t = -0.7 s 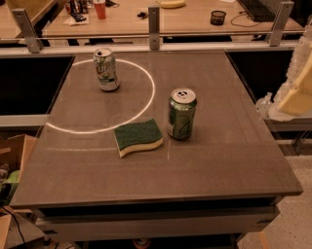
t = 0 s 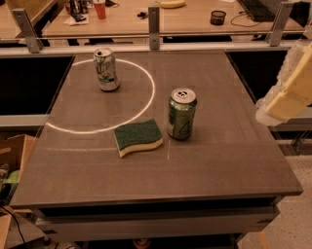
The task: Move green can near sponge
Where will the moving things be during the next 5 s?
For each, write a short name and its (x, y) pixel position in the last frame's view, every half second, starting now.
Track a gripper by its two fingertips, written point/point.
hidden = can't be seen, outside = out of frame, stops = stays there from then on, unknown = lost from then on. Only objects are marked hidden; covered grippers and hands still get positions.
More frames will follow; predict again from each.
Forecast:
robot gripper: (259, 117)/(306, 103) (250, 131)/(302, 104) (240, 145)/(297, 105) (229, 152)/(285, 106) (216, 146)/(257, 107) (212, 141)/(248, 97) (210, 143)/(246, 95) (203, 144)/(235, 93) (196, 145)/(225, 92) (186, 144)/(211, 94) (174, 139)/(195, 98)

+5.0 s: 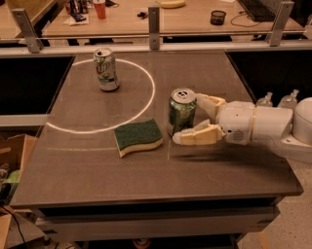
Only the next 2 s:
green soda can: (182, 114) (183, 113) (179, 111) (172, 114) (163, 124)
green and yellow sponge: (138, 138) (138, 138) (138, 138) (135, 139) (125, 142)
robot gripper: (174, 139)/(195, 98) (172, 129)/(189, 104) (169, 126)/(184, 106) (163, 129)/(177, 107) (154, 140)/(168, 116)

